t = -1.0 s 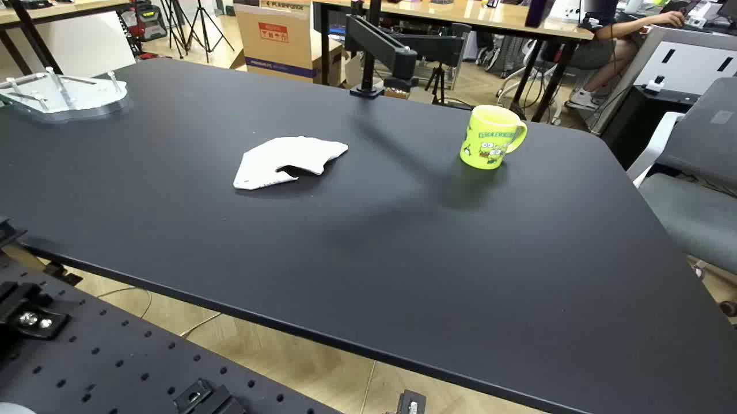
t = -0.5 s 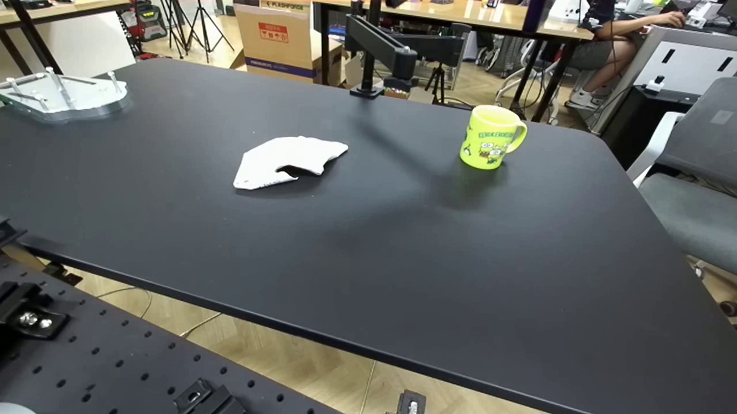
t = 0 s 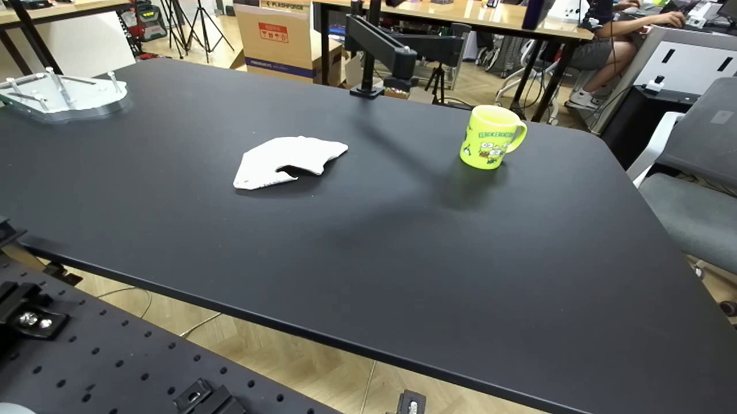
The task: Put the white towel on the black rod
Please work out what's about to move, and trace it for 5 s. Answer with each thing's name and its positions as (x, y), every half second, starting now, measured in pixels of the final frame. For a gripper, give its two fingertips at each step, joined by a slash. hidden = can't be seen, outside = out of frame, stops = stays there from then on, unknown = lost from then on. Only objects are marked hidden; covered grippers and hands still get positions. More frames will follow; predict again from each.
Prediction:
white towel: (288, 160) (288, 160) (288, 160) (288, 160) (288, 160) (288, 160) (288, 160) (288, 160) (287, 160) (291, 153) (296, 143)
black robot gripper: outside outside (328, 48)/(381, 66) (324, 60)/(376, 78) (288, 100)/(339, 115) (257, 136)/(309, 149) (260, 150)/(314, 159) (278, 160)/(330, 164) (285, 156)/(330, 160) (291, 140)/(325, 143) (297, 119)/(320, 121)

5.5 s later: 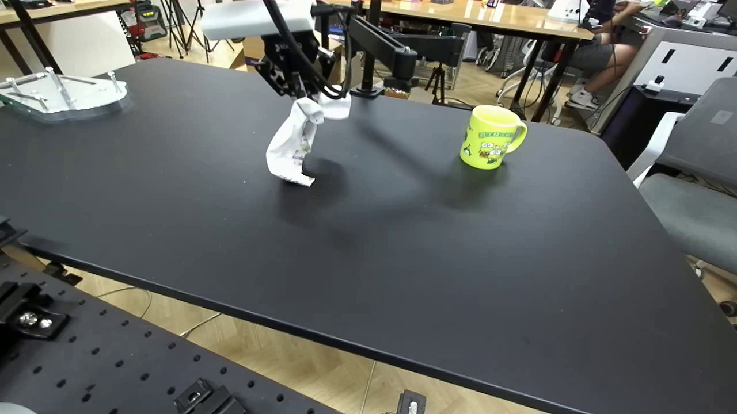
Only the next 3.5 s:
white towel: (301, 135) (327, 95) (353, 55) (380, 26) (402, 24) (397, 28) (384, 28) (379, 29)

